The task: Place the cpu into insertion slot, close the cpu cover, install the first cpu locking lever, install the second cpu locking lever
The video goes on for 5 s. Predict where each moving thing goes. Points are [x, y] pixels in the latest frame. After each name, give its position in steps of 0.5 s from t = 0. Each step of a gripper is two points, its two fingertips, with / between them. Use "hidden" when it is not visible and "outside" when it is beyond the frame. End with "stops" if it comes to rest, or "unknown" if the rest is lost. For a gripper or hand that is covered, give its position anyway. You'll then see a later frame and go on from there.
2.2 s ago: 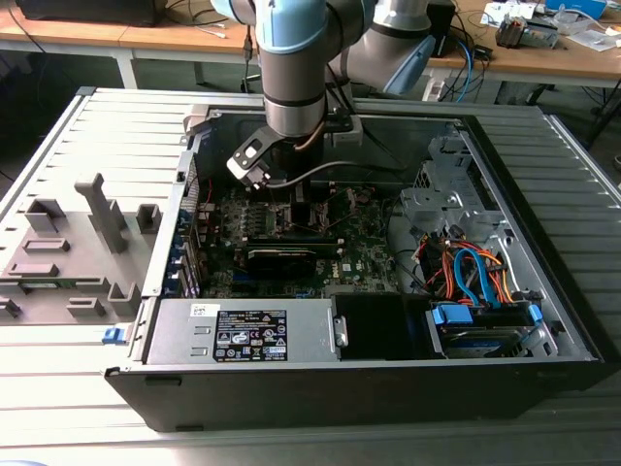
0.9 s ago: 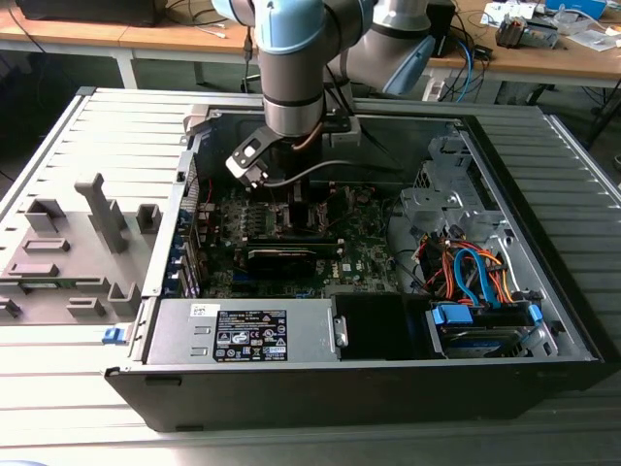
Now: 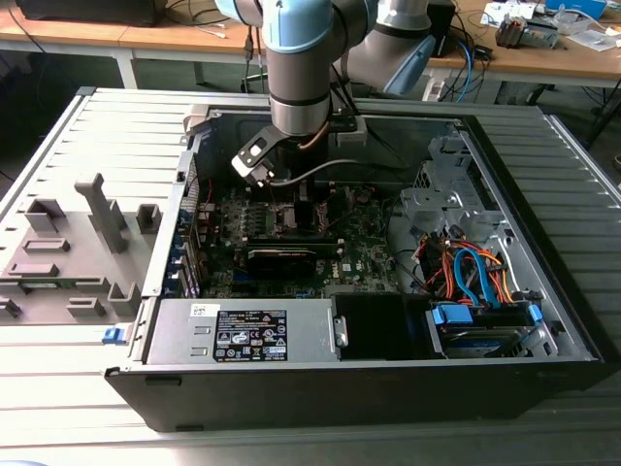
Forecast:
gripper: [305, 230]/[304, 209] [306, 229]/[304, 207] [306, 222]/[305, 200] [306, 220]/[305, 205] [304, 218]/[304, 215] [304, 218]/[304, 217] [304, 219]/[304, 218] [304, 220]/[304, 220] [304, 218]/[304, 218] [304, 210]/[304, 210] [305, 204]/[305, 204]

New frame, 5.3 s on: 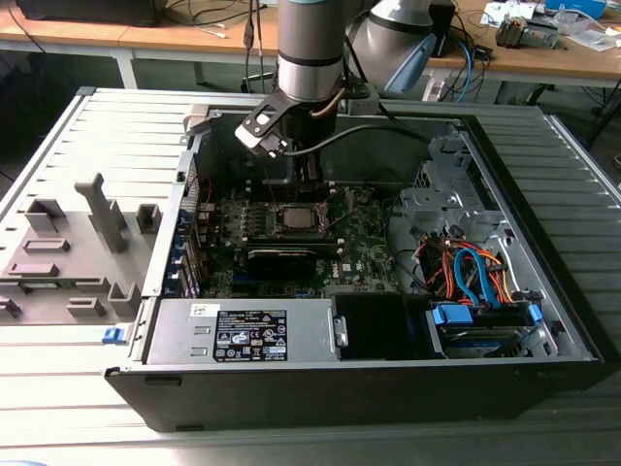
gripper: [305, 201]/[305, 201] [305, 196]/[305, 196] [306, 192]/[306, 192] [306, 189]/[306, 188] [306, 183]/[306, 183] [306, 183]/[306, 183] [306, 183]/[306, 183] [308, 184]/[308, 184] [310, 189]/[310, 188] [313, 190]/[313, 190] [314, 191]/[314, 191]

